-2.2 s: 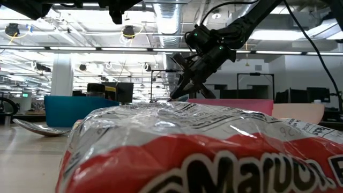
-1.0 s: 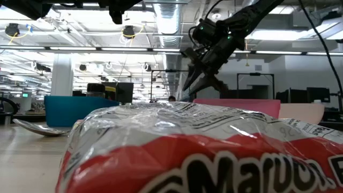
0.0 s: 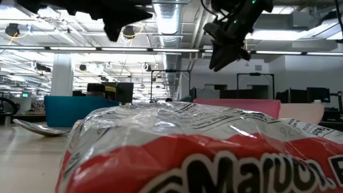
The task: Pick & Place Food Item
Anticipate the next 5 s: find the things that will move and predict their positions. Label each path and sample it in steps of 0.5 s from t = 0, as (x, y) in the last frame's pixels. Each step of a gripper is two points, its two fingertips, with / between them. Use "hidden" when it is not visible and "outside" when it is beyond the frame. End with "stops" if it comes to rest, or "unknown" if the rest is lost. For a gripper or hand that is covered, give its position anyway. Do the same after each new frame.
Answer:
metal spoon: (67, 129) (67, 129) (67, 129) (68, 129) (69, 129) (69, 129) (71, 129) (77, 130) (83, 130) (87, 130) (91, 129)
robot's left gripper: (153, 12)/(152, 1) (120, 53)/(121, 39) (32, 104)/(40, 96) (10, 125)/(22, 117) (19, 130)/(33, 119) (24, 124)/(38, 112) (25, 133)/(40, 119) (37, 134)/(51, 120) (46, 129)/(54, 122) (51, 126)/(52, 125) (57, 125)/(57, 125)
robot's right gripper: (211, 69)/(214, 71) (214, 61)/(218, 62) (215, 55)/(219, 55) (214, 61)/(218, 60) stops

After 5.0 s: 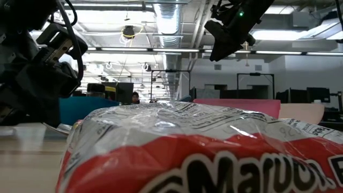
metal spoon: (91, 129) (99, 128) (121, 113) (146, 95) (161, 78) (168, 69) (172, 66) (173, 64) (173, 60) (174, 60) (173, 63)
robot's left gripper: (57, 125)/(57, 125) (65, 124)/(65, 124) (76, 115)/(76, 115) (106, 95)/(106, 95) (124, 87)/(124, 87) (136, 81)/(136, 81) (140, 77)/(140, 77) (143, 74)/(143, 74) stops
robot's right gripper: (211, 60)/(215, 60) (212, 61)/(216, 61) (217, 68)/(220, 68) (211, 70)/(213, 71) (196, 52)/(197, 57) (197, 52)/(198, 59) (197, 50)/(198, 57) (197, 47)/(197, 55) (194, 42)/(195, 49) (193, 45)/(194, 50) (193, 51)/(193, 51)

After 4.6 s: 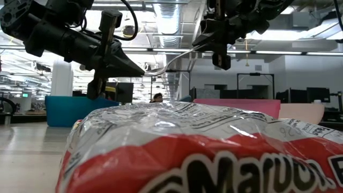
metal spoon: (174, 61) (173, 64) (173, 68) (176, 74) (175, 77) (166, 93) (166, 99) (166, 103) (167, 105) hidden hidden
robot's left gripper: (144, 73)/(144, 73) (144, 74)/(144, 74) (142, 78)/(145, 69) (135, 88)/(139, 76) (137, 87)/(140, 76) (139, 84)/(143, 74) stops
robot's right gripper: (193, 46)/(194, 49) (193, 51)/(193, 52) (195, 57)/(195, 58) (195, 58)/(195, 58) (192, 62)/(192, 63) (181, 80)/(181, 80) (180, 88)/(180, 89) (180, 91)/(181, 91) (181, 92)/(184, 95) (185, 95)/(190, 101) (193, 88)/(199, 94)

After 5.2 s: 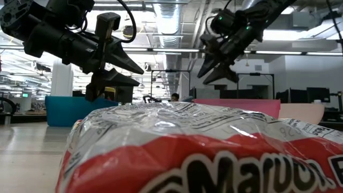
robot's left gripper: (140, 83)/(143, 73) (140, 83)/(143, 73) (141, 77)/(143, 67) (141, 58)/(141, 45) (116, 40)/(111, 20) (52, 13)/outside outside outside outside outside outside
robot's right gripper: (198, 78)/(203, 84) (208, 49)/(212, 54) (216, 29)/(220, 31) (215, 41)/(218, 42) (209, 56)/(213, 55) stops

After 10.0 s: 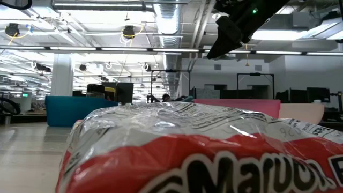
pink and yellow ramen packet: hidden (9, 123) (22, 91) (40, 51) (74, 28) (101, 10) (104, 12) (106, 14) (108, 10) (128, 9) (157, 12)
robot's left gripper: outside outside outside outside (88, 15)/(88, 15) outside outside outside outside outside outside
robot's right gripper: (208, 58)/(212, 57) (208, 58)/(212, 57) (208, 57)/(212, 57) (208, 57)/(211, 56) (196, 55)/(198, 56) (184, 26)/(182, 32) (177, 22)/(173, 29) (158, 27)/(151, 35) (159, 10)/(147, 22) (174, 33)/(164, 44) (208, 41)/(198, 51)

